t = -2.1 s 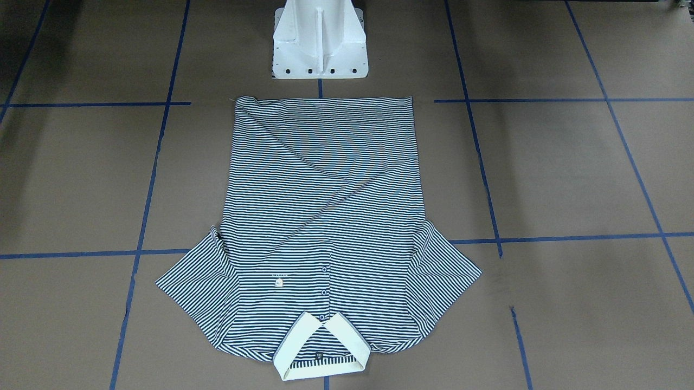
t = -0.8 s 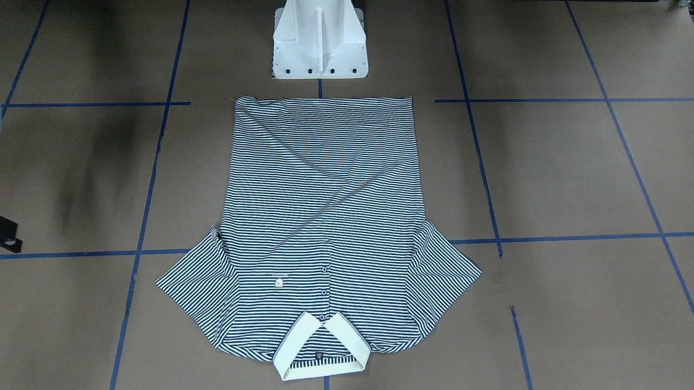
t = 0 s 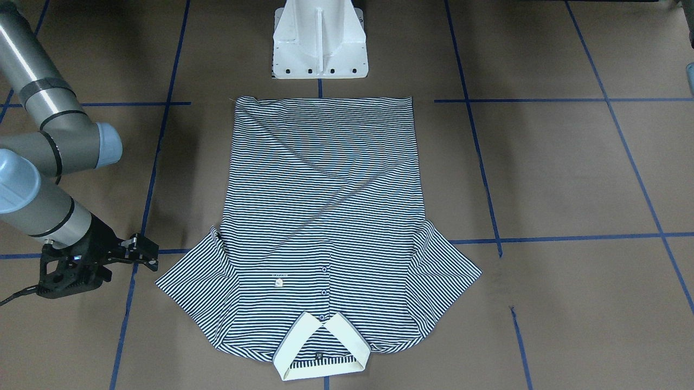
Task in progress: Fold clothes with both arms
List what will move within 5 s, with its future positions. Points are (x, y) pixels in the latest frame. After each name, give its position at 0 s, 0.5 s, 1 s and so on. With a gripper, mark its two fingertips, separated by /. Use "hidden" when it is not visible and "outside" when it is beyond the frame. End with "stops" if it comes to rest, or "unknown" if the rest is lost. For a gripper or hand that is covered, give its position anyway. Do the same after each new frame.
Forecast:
robot's left gripper: outside outside outside outside outside outside outside outside outside outside/(651, 212) (555, 232)/(517, 231)
robot's right gripper: (155, 271)/(111, 282) (186, 273)/(144, 284) (186, 275)/(145, 285) (183, 279)/(149, 287) (175, 286)/(172, 287) (190, 282)/(189, 283) (238, 265)/(237, 265) (274, 280)/(272, 280) (287, 290)/(268, 296) (299, 262)/(256, 271) (236, 226)/(187, 233)

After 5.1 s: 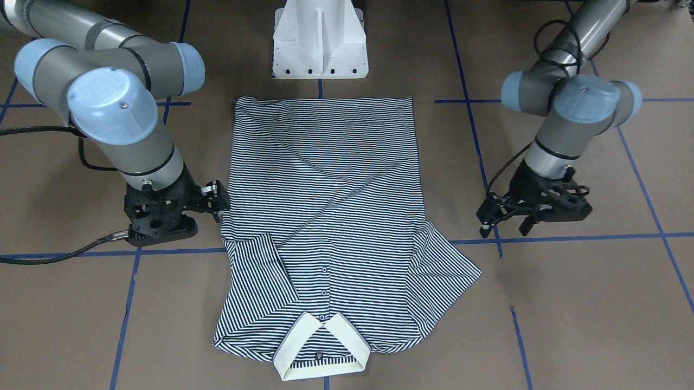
robot's left gripper: (524, 235)/(487, 237) (491, 258)/(454, 263) (488, 263)/(452, 270) (491, 266)/(454, 273) (489, 267)/(455, 274) (483, 271)/(457, 276) (465, 275)/(464, 276) (451, 264)/(450, 264) (395, 269)/(394, 269) (382, 282)/(366, 286) (401, 261)/(360, 265)
robot's right gripper: (218, 221)/(168, 230) (189, 209)/(138, 221) (191, 205)/(140, 218) (192, 205)/(141, 218) (192, 205)/(142, 218) (191, 205)/(141, 218) (191, 205)/(140, 218) (189, 206)/(138, 218) (186, 205)/(136, 217) (186, 204)/(136, 216) (191, 198)/(141, 208)

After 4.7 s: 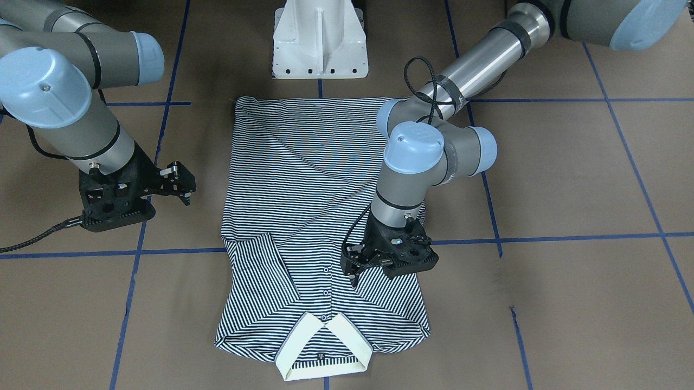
robot's left gripper: (386, 279)/(355, 284) (421, 237)/(382, 239) (455, 181)/(416, 179) (463, 153)/(425, 148) (462, 151)/(424, 146) stops
robot's right gripper: (186, 203)/(136, 215) (203, 185)/(155, 193) (233, 155)/(193, 159) (257, 129)/(223, 128) (258, 111)/(224, 108) (256, 110)/(222, 106) (257, 106)/(224, 103) (257, 105)/(225, 101) (258, 103)/(227, 100) (256, 109)/(225, 105) (254, 112)/(225, 108)

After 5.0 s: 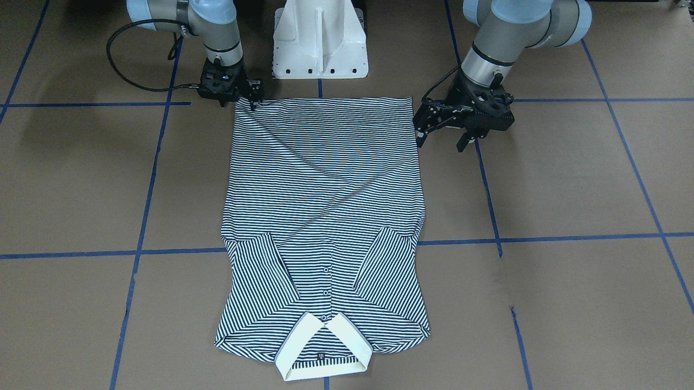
robot's left gripper: (457, 151)/(419, 146) (457, 151)/(419, 146) (451, 147)/(414, 143) (424, 119)/(394, 124) (415, 101)/(387, 109) (417, 99)/(390, 109) (416, 100)/(392, 109) (414, 100)/(391, 108) (413, 101)/(393, 108) (403, 104)/(401, 104) (401, 97)/(401, 97)
robot's right gripper: (254, 112)/(225, 108) (244, 112)/(239, 111) (245, 108)/(244, 108) (252, 105)/(251, 105) stops

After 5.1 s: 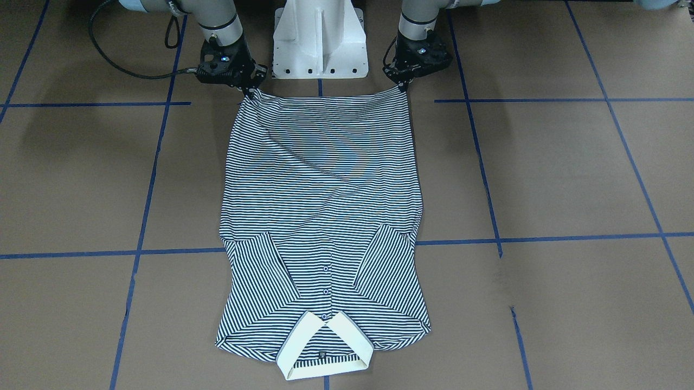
striped polo shirt: (323, 229) (323, 191) (323, 173) (326, 193) (329, 212) (330, 220) stops
robot's left gripper: (402, 92)/(401, 92) (394, 52)/(394, 52) (399, 24)/(399, 24) (405, 64)/(404, 64) (424, 124)/(423, 124) (439, 201)/(439, 201) (458, 239)/(458, 239) (449, 244)/(448, 245) (437, 240)/(436, 240) (451, 235)/(425, 241) (455, 227)/(416, 234)
robot's right gripper: (252, 100)/(251, 100) (230, 67)/(229, 67) (228, 52)/(227, 52) (245, 107)/(243, 107) (241, 182)/(240, 182) (237, 243)/(236, 243) (230, 261)/(229, 261) (237, 271)/(236, 271) (240, 272)/(236, 272) (254, 266)/(218, 266) (249, 227)/(210, 226)

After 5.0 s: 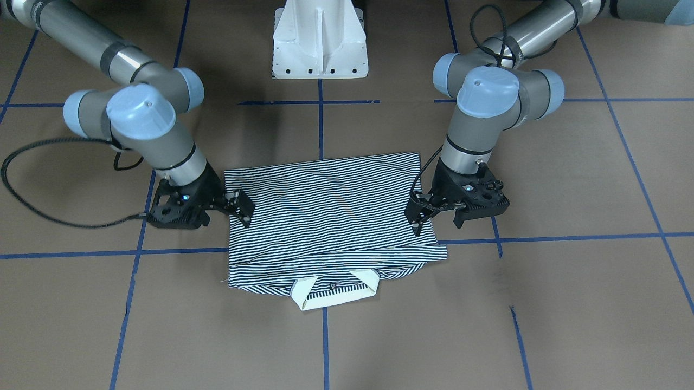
striped polo shirt: (331, 224) (331, 224) (331, 224) (330, 223) (328, 223) (314, 210) (266, 170) (256, 157) stops
robot's left gripper: (455, 228)/(417, 234) (450, 223)/(411, 228) (444, 217)/(404, 221) (441, 215)/(402, 220) (440, 214)/(401, 219) (438, 212)/(399, 216) (436, 209)/(397, 212) (422, 200)/(383, 203) (381, 138)/(349, 147) (362, 109)/(336, 123) (358, 119)/(333, 132)
robot's right gripper: (249, 228)/(210, 227) (249, 180)/(212, 179) (249, 179)/(213, 177) (247, 181)/(218, 179) (236, 181)/(233, 180) (218, 162)/(217, 162) (186, 106)/(185, 106) (201, 74)/(185, 74) (227, 89)/(193, 90) (226, 103)/(191, 104) (226, 106)/(190, 106)

